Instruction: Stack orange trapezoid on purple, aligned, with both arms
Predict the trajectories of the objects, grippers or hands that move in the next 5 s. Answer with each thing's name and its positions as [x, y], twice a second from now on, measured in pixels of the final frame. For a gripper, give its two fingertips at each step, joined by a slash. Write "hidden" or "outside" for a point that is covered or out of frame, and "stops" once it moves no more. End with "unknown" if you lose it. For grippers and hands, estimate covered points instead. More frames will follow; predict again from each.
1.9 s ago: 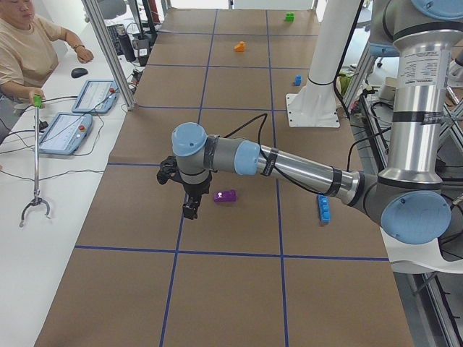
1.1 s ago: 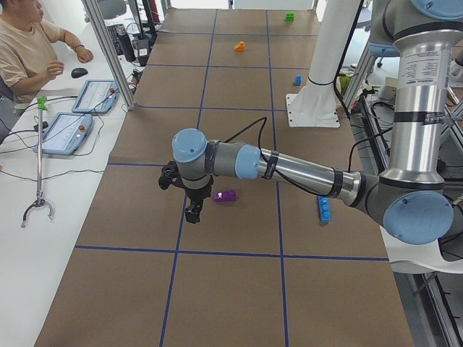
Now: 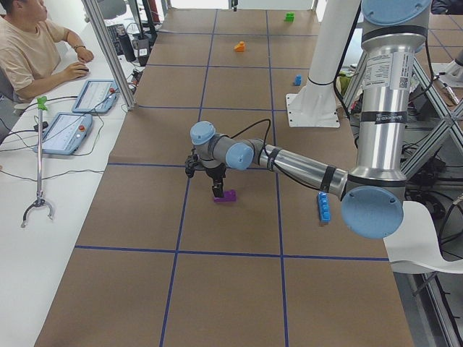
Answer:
purple trapezoid block: [225, 196] [225, 196] [225, 196] [225, 181] [225, 153] [224, 124] [224, 108] stops
robot's left gripper: [222, 196]/[223, 178] [228, 198]/[229, 182] [229, 201]/[230, 186] [230, 203]/[230, 190] [228, 188]/[229, 182] [223, 133]/[224, 128] [232, 102]/[234, 98] [228, 104]/[228, 100] [227, 107]/[228, 103] stops

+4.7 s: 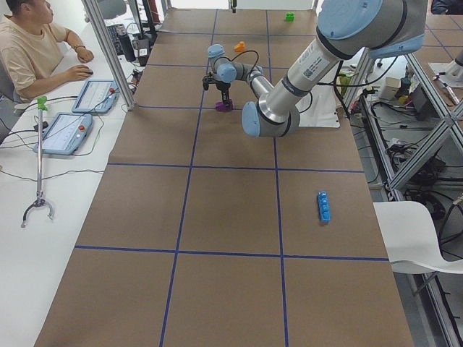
robot's left gripper: [228, 107]/[229, 104] [228, 108]/[229, 98] [224, 97]/[224, 86] [224, 94]/[223, 82] [223, 94]/[223, 83] [224, 94]/[223, 83] [224, 94]/[223, 83] [222, 93]/[221, 82] [223, 108]/[224, 95] [225, 130]/[229, 117] [225, 135]/[229, 122]
robot's right gripper: [234, 12]/[232, 8] [234, 13]/[232, 9] [233, 20]/[232, 15] [233, 32]/[233, 26] [236, 43]/[236, 36] [239, 47]/[239, 40] [242, 49]/[241, 42] [241, 47]/[241, 45] [232, 50]/[233, 47] [230, 82]/[230, 80] [231, 97]/[232, 94]

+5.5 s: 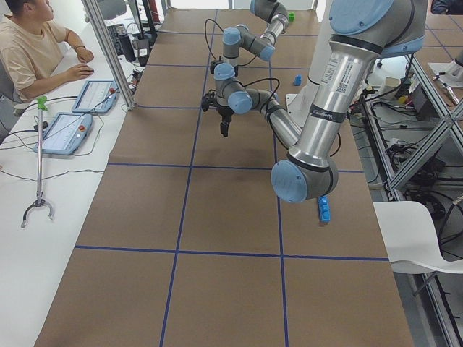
robot's left gripper: [226, 136]/[230, 122] [226, 136]/[230, 123] [226, 136]/[230, 122] [226, 136]/[230, 122] [226, 136]/[230, 122] [226, 135]/[230, 122] [224, 134]/[228, 121] [215, 147]/[221, 133] [205, 178]/[215, 161] [209, 204]/[217, 184] [212, 210]/[219, 188]
robot's right gripper: [230, 99]/[230, 96] [230, 100]/[231, 97] [232, 102]/[232, 98] [232, 103]/[232, 99] [233, 103]/[233, 99] [231, 103]/[232, 96] [227, 79]/[229, 70] [223, 45]/[224, 37] [225, 17]/[224, 11] [230, 7]/[229, 1] [232, 6]/[231, 1]

